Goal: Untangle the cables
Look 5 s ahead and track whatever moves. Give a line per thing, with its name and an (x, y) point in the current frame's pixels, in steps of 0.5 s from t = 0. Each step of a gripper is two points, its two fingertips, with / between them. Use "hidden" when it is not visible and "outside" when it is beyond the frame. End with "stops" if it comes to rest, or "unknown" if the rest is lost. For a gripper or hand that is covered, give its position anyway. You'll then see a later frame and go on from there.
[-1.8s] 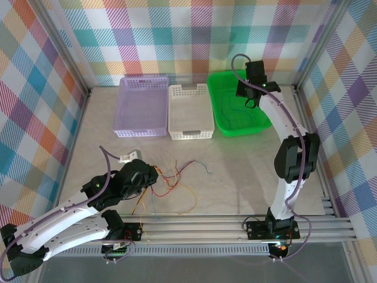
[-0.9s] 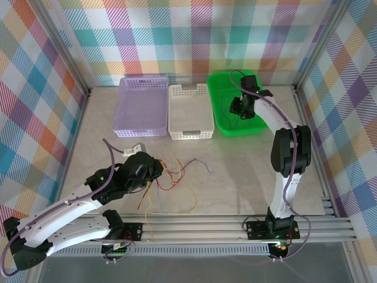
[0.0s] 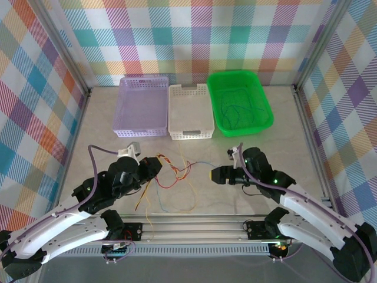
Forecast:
red cable: (165, 168) (168, 169) (169, 169) (169, 169) (170, 168) (172, 167) (187, 168) (200, 167) (201, 164) stops
red cable: (173, 172) (177, 170) (178, 171) (178, 171) (180, 169) (185, 165) (201, 161) (214, 154) (216, 150) (216, 149) (216, 147)
red cable: (164, 170) (168, 170) (169, 170) (169, 170) (170, 169) (173, 167) (188, 169) (201, 168) (203, 165) stops
yellow cable: (166, 170) (171, 169) (172, 170) (173, 170) (175, 168) (185, 164) (203, 161) (211, 158) (212, 155) (213, 153) (213, 152)
yellow cable: (168, 190) (172, 188) (173, 189) (174, 190) (173, 187) (174, 180) (186, 180) (196, 184) (196, 182) stops
blue cable: (174, 175) (178, 173) (179, 174) (179, 175) (179, 173) (183, 169) (196, 170) (206, 168) (206, 163) (207, 162) (207, 160)
robot's left gripper: (160, 161)/(160, 161) (165, 160)/(165, 159) (166, 161)/(167, 160) (168, 162)/(168, 162) (167, 162)/(168, 162) (164, 167)/(165, 166) (166, 170)/(169, 168) (171, 180)/(179, 175) (179, 185)/(188, 181) (185, 182)/(188, 181) (179, 185)/(188, 182)
robot's right gripper: (210, 174)/(219, 173) (197, 190)/(201, 184) (192, 181)/(199, 175) (189, 166)/(197, 162) (191, 166)/(191, 166) (222, 148)/(222, 148) (232, 147)/(232, 147) (233, 141)/(233, 141) (231, 137)/(231, 137) (231, 136)/(231, 136) (233, 133)/(233, 133)

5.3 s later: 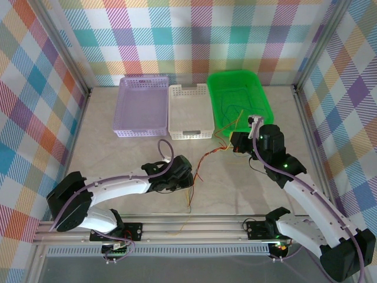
red cable: (202, 162) (203, 159) (186, 150) (174, 151) (163, 151) (145, 146) (146, 129) (125, 115) (117, 105) (127, 103) (141, 103)
red cable: (216, 147) (218, 147) (215, 144) (219, 150) (224, 156) (237, 160) (234, 158) (230, 158) (225, 158) (220, 159) (214, 161)
red cable: (203, 162) (205, 159) (197, 149) (206, 154) (214, 159) (227, 164) (225, 162) (220, 162) (216, 162) (211, 163) (205, 164)
yellow cable: (213, 152) (215, 152) (227, 141) (232, 147) (237, 153) (240, 158) (236, 158) (232, 157) (228, 157) (223, 158) (219, 158)
yellow cable: (196, 179) (194, 176) (180, 150) (182, 157) (185, 164) (193, 176) (186, 180) (181, 180) (177, 181) (172, 181) (167, 182)
blue cable: (207, 160) (207, 162) (203, 147) (206, 154) (209, 161) (218, 167) (216, 165) (214, 165) (210, 165) (205, 165) (201, 167)
robot's left gripper: (181, 183)/(190, 180) (180, 173)/(180, 173) (141, 154)/(141, 154) (127, 153)/(127, 153) (113, 151)/(113, 151) (98, 152)/(98, 152) (98, 134)/(98, 134) (75, 123)/(75, 123) (68, 107)/(68, 107) (88, 99)/(88, 99) (107, 99)/(107, 99)
robot's right gripper: (232, 133)/(232, 133) (238, 133)/(238, 133) (259, 131)/(259, 131) (272, 140)/(272, 140) (284, 144)/(284, 144) (291, 147)/(291, 147) (278, 145)/(278, 145) (274, 145)/(274, 145) (267, 145)/(267, 145) (258, 144)/(258, 144) (254, 148)/(254, 148)

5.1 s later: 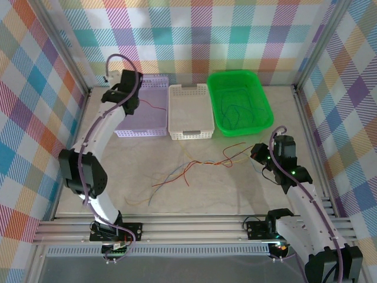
red cable: (213, 162) (211, 163) (210, 163) (209, 164) (208, 164) (206, 164) (205, 163) (203, 163) (203, 163) (201, 161) (197, 156)
red cable: (204, 165) (201, 165) (199, 166) (197, 166) (195, 167) (194, 166) (193, 166) (192, 166) (191, 166) (193, 164) (197, 161)
yellow cable: (166, 182) (164, 182) (164, 182) (163, 183) (162, 183) (161, 183) (161, 184) (160, 184) (159, 184) (159, 182) (159, 177)
blue cable: (200, 167) (198, 167) (197, 168) (196, 168) (195, 168) (194, 168) (193, 168) (192, 169) (191, 169) (189, 167) (187, 165)
robot's left gripper: (113, 97)/(113, 97) (131, 102)/(131, 102) (139, 108)/(139, 108) (143, 113)/(143, 113) (140, 113)/(143, 113) (135, 107)/(147, 108) (146, 110)/(162, 108) (187, 160)/(203, 161) (204, 161)/(219, 159) (213, 156)/(214, 156) (200, 148)/(200, 148)
robot's right gripper: (254, 148)/(254, 148) (251, 148)/(251, 148) (249, 148)/(249, 148) (247, 149)/(247, 149) (246, 150)/(246, 150) (245, 150)/(245, 150) (241, 148)/(241, 148) (239, 147)/(239, 147) (238, 148)/(238, 148) (237, 148)/(237, 148) (244, 153)/(244, 153)

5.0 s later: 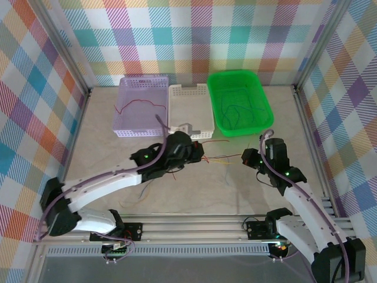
red cable: (140, 104) (140, 104) (140, 104) (140, 104) (140, 104) (140, 104) (140, 104) (140, 104) (140, 103) (143, 98) (141, 93)
red cable: (197, 156) (176, 144) (152, 142) (113, 127) (112, 126) (118, 118) (128, 108) (133, 104) (136, 104) (140, 108) (143, 112)
red cable: (197, 161) (209, 156) (209, 164) (206, 179) stops
yellow cable: (214, 158) (218, 156) (221, 158) (225, 165) (225, 165) (225, 165) (225, 165) (225, 165) (224, 165) (223, 164) (220, 163)
yellow cable: (159, 177) (175, 158) (183, 158) (182, 164) (177, 166) stops
blue cable: (187, 165) (198, 153) (189, 160) (177, 166) (187, 178) (189, 180) stops
robot's left gripper: (202, 149)/(202, 149) (160, 139)/(160, 139) (129, 133)/(129, 133) (106, 128)/(106, 128) (102, 126)/(102, 126) (108, 115)/(108, 115) (114, 97)/(114, 97) (122, 92)/(122, 92) (132, 100)/(132, 100) (139, 110)/(139, 110) (142, 113)/(142, 113)
robot's right gripper: (244, 153)/(244, 153) (250, 155)/(250, 155) (256, 157)/(256, 157) (261, 160)/(261, 160) (261, 159)/(261, 159) (259, 159)/(259, 159) (259, 159)/(259, 159) (257, 158)/(257, 158) (256, 157)/(256, 157) (253, 157)/(253, 157) (249, 156)/(249, 156)

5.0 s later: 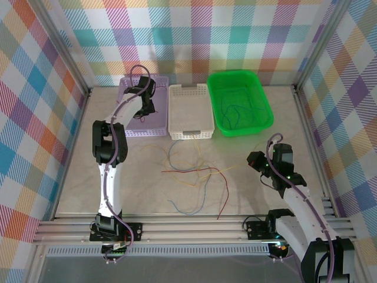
yellow cable: (220, 163) (220, 163) (219, 163) (216, 162) (219, 156) (219, 150) (215, 150) (212, 149) (210, 148) (209, 148) (212, 145)
yellow cable: (176, 166) (176, 166) (176, 166) (176, 166) (176, 168) (177, 169) (177, 170) (177, 171) (176, 172) (175, 175) (174, 178)
blue cable: (189, 180) (189, 180) (189, 180) (189, 180) (191, 179) (195, 179) (195, 181) (194, 181) (190, 180) (185, 178) (181, 177)
robot's left gripper: (142, 113)/(142, 113) (139, 113)/(146, 112) (135, 109)/(148, 106) (149, 119)/(165, 115) (130, 149)/(152, 146) (118, 145)/(142, 142) (117, 148)/(141, 145) (147, 166)/(164, 161) (167, 174)/(184, 172) (162, 167)/(180, 165) (156, 170)/(176, 168)
robot's right gripper: (249, 156)/(249, 156) (248, 155)/(248, 155) (248, 156)/(248, 156) (241, 153)/(241, 153) (246, 143)/(246, 143) (249, 131)/(249, 131) (239, 128)/(239, 128) (234, 124)/(234, 124) (231, 116)/(231, 116) stops

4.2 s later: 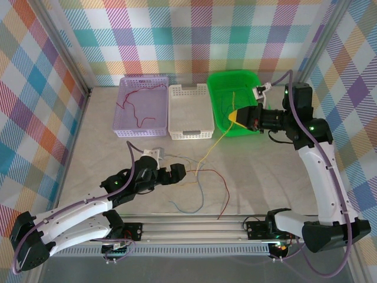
yellow cable: (208, 149) (210, 146) (213, 144) (215, 140) (212, 134) (214, 119) (216, 107) (213, 106) (206, 105) (198, 108) (191, 115)
yellow cable: (176, 173) (175, 177) (173, 180) (172, 182) (172, 182) (171, 180) (170, 178) stops
blue cable: (187, 179) (184, 177) (180, 176) (177, 175) stops
robot's left gripper: (167, 171)/(184, 169) (158, 168)/(177, 165) (158, 171)/(178, 168) (157, 175)/(176, 172) (152, 176)/(171, 172) (150, 174)/(168, 170) (131, 162)/(153, 157) (104, 160)/(130, 158) (95, 163)/(121, 160) stops
robot's right gripper: (230, 117)/(230, 117) (232, 116)/(232, 116) (234, 113)/(234, 113) (240, 104)/(240, 104) (248, 95)/(248, 95) (253, 96)/(253, 96) (255, 87)/(255, 87) (246, 86)/(246, 86) (230, 82)/(230, 82) (218, 87)/(218, 87) (202, 101)/(202, 101)

